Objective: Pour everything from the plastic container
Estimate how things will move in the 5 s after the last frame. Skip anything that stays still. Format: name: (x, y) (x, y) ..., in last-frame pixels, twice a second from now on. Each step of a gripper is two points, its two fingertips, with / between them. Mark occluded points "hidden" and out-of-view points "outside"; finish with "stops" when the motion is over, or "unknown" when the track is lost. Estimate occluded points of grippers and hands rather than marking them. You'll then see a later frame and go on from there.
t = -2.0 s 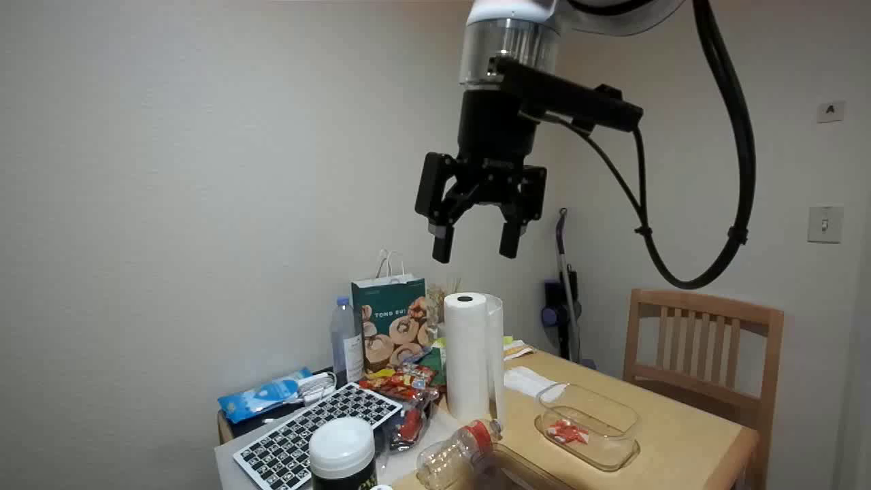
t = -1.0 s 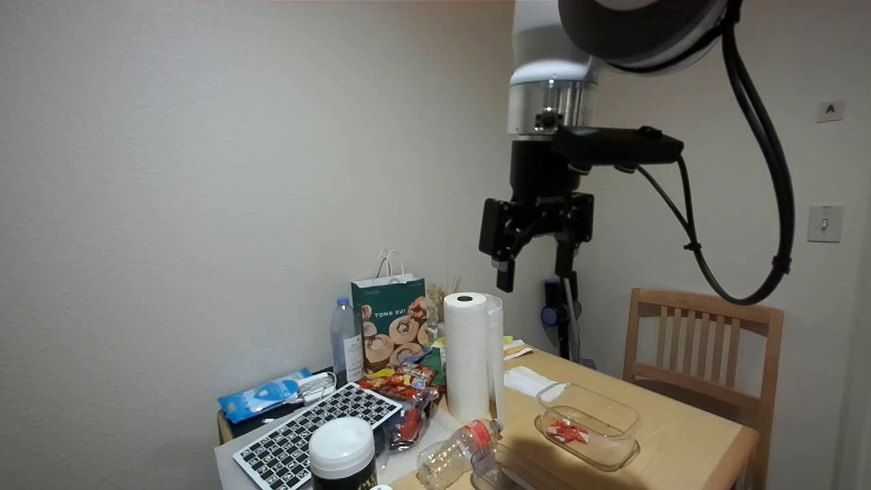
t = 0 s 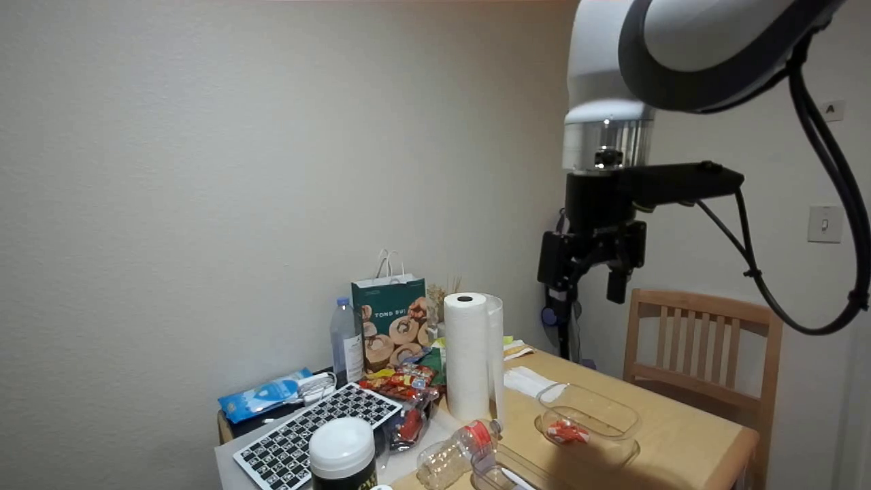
gripper: (614, 300)/(564, 316) (627, 366)/(589, 380) (625, 371)/(587, 386) (633, 388)/(612, 409) (637, 404)/(616, 426) (641, 373)/(615, 394) (637, 366)/(613, 388) (635, 373)/(610, 394) (616, 378)/(594, 399) (611, 387)/(589, 406) (608, 409)/(596, 418)

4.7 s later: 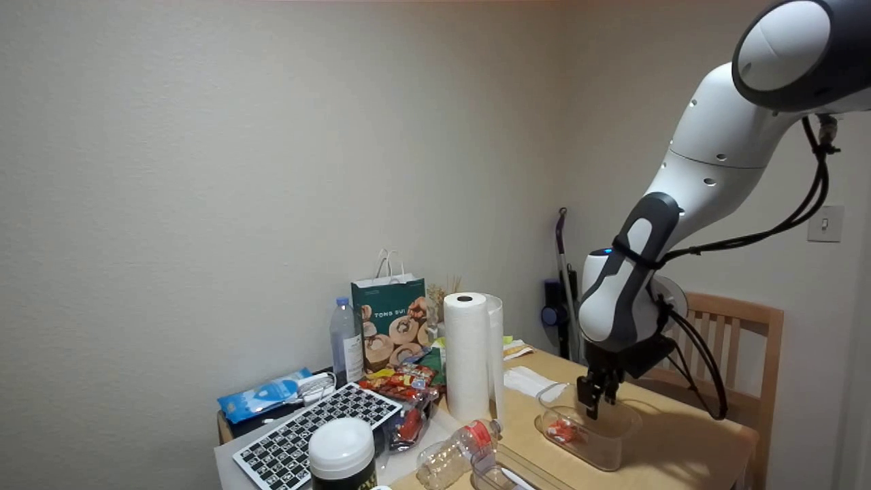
clear plastic container: (588, 426) (572, 415) (555, 404) (532, 381) (539, 386) (542, 392) (540, 388) (538, 381) (536, 373) (546, 371) (544, 359)
red and white packets: (568, 431) (555, 419) (543, 406) (516, 389) (525, 396) (530, 403) (529, 401) (527, 395) (525, 389) (535, 385) (534, 376)
gripper: (610, 403)/(592, 416) (604, 408)/(598, 412) (575, 380)/(573, 381) (547, 359)/(545, 361) (552, 362)/(550, 364) (556, 368)/(554, 370) (557, 371)/(556, 372) (560, 358)/(558, 360) (552, 341)/(550, 344) (557, 337)/(556, 340) (552, 326)/(551, 330)

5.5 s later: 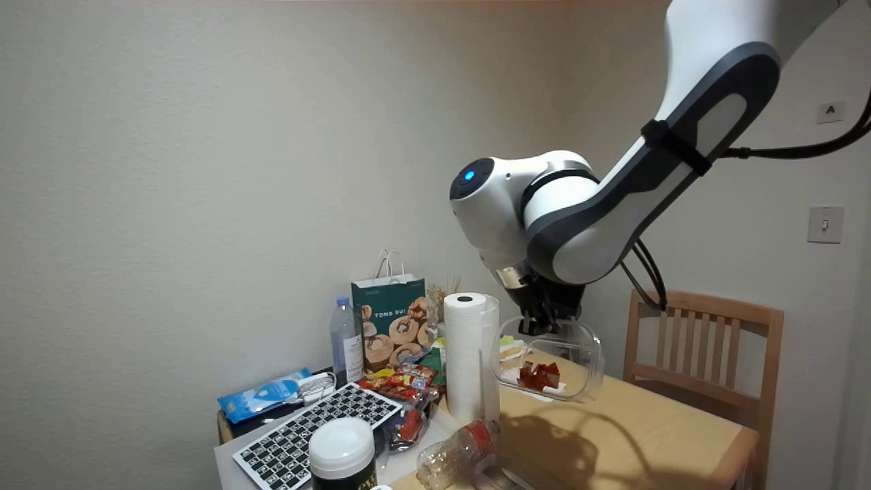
clear plastic container: (548, 359) (544, 376) (535, 376) (539, 387) (540, 397) (538, 391) (536, 383) (538, 377) (540, 362) (534, 340) (528, 335)
gripper: (554, 326)/(553, 329) (546, 333)/(545, 337) (536, 330)/(535, 334) (540, 340)/(539, 344) (542, 349)/(541, 354) (531, 328)/(530, 332) (524, 320)/(523, 324) (528, 327)/(526, 331) (531, 325)/(530, 329) (529, 312)/(527, 316) (530, 312)/(528, 315)

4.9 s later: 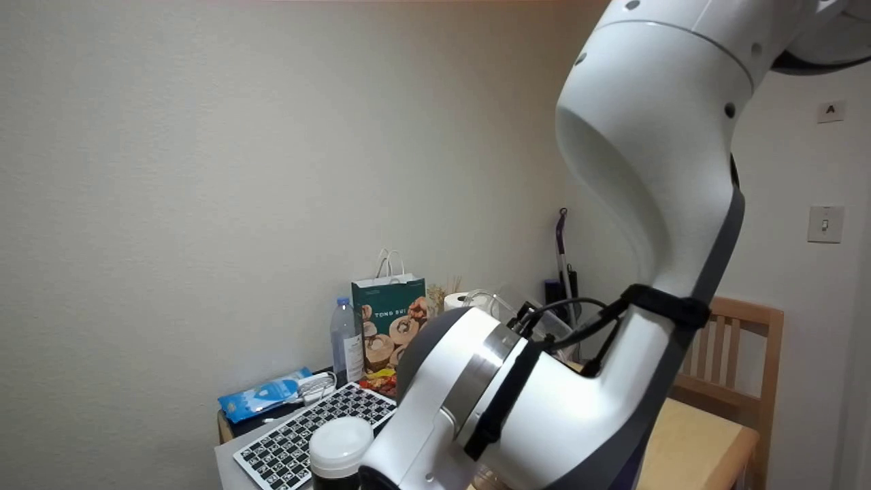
clear plastic container: (528, 335) (527, 335) (524, 335) (524, 349) (515, 350) (530, 359) (579, 391) (584, 404) (558, 433) (549, 447) (554, 441)
red and white packets: hidden (496, 480) (501, 479) (501, 479) (501, 479) (501, 479) (501, 479) (501, 479) (506, 480) (513, 482) (517, 480)
gripper: (530, 312)/(528, 315) (530, 313)/(527, 316) (529, 316)/(527, 319) (530, 324)/(528, 328) (515, 318)/(513, 321) (525, 299)/(524, 304) (580, 346)/(578, 350) (594, 353)/(593, 357) (564, 402)/(563, 406) stops

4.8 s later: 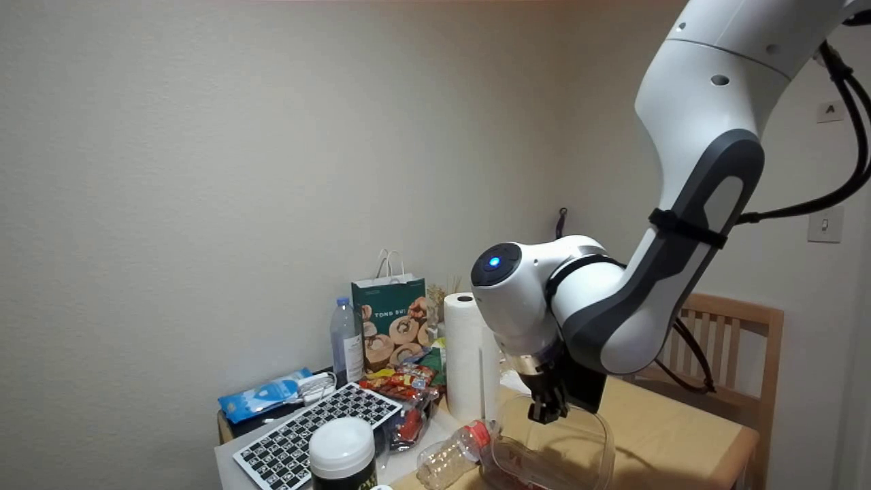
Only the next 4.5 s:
clear plastic container: (547, 446) (565, 434) (582, 421) (592, 428) (597, 448) (599, 464) (591, 465) (583, 466) stops
red and white packets: (513, 482) (522, 478) (531, 474) (528, 473) (517, 474) (507, 475) (502, 477) (498, 478) stops
clear glass dish: (532, 485) (537, 479) (542, 474) (538, 474) (528, 477) (519, 479) (516, 480) stops
gripper: (561, 408)/(560, 412) (579, 398)/(578, 401) (588, 373)/(586, 377) (625, 415)/(623, 418) (621, 445)/(619, 449) (616, 440)/(614, 443) (601, 432)/(598, 438) (605, 445)/(592, 472) (582, 409)/(560, 447) (579, 339)/(556, 377)

